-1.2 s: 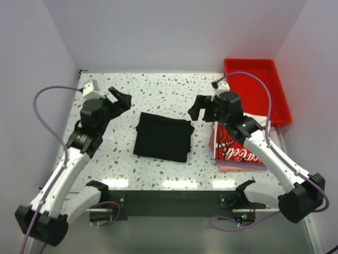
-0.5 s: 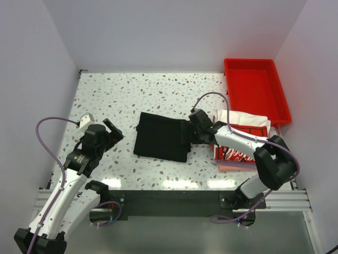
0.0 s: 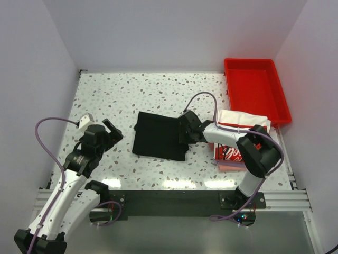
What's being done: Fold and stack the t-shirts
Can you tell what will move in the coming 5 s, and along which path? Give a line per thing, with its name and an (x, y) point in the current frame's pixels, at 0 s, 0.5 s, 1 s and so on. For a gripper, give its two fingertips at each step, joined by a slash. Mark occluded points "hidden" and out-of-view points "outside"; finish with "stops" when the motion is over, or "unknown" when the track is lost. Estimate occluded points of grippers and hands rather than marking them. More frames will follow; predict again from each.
folded black t-shirt: (161, 136) (165, 137) (188, 137) (211, 138) (216, 131) (223, 128) (232, 132) (237, 135) stops
robot's left gripper: (104, 142)/(120, 131) (104, 142)/(119, 131) (104, 142)/(119, 131) (104, 142)/(119, 131) (104, 142)/(119, 131) (104, 142)/(119, 131) (104, 142)/(119, 131) (105, 142)/(120, 132) (106, 143)/(121, 132) (100, 138)/(117, 127) (77, 136)/(93, 120)
robot's right gripper: (180, 142)/(185, 142) (186, 140)/(187, 140) (210, 129)/(210, 129) (221, 124)/(221, 124) (224, 118)/(224, 118) (236, 115)/(236, 115) (253, 120)/(253, 120) (262, 130)/(262, 130) (253, 132)/(274, 136) (243, 110)/(263, 117) (242, 114)/(261, 121)

